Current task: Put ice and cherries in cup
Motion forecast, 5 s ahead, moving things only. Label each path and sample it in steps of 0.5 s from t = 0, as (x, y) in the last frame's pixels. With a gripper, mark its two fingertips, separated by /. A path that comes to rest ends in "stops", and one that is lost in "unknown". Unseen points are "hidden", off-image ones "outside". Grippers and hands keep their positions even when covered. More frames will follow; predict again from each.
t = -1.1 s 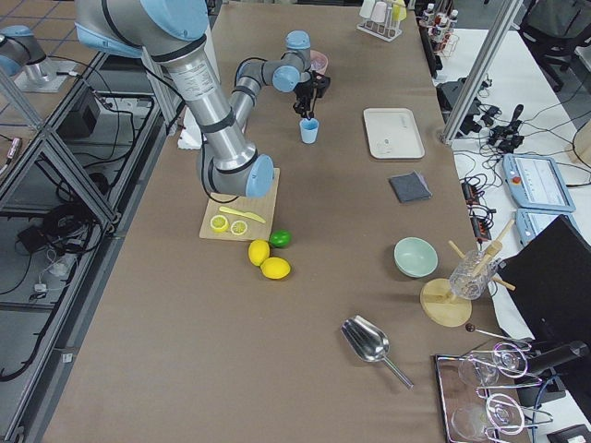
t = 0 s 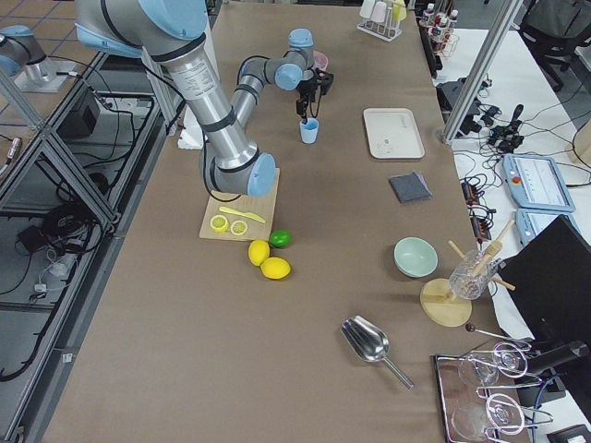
robot's left gripper: outside outside outside outside outside outside outside/(306, 1) outside/(305, 3) stops
robot's right gripper: (313, 105)/(305, 120) (317, 109)/(309, 123) (322, 109)/(314, 123) (334, 115)/(328, 130) (343, 146)/(343, 163) (336, 203)/(343, 227) (304, 264)/(306, 296) (279, 288)/(275, 322) (285, 299)/(282, 333) (287, 310)/(285, 345) (286, 308)/(285, 343)

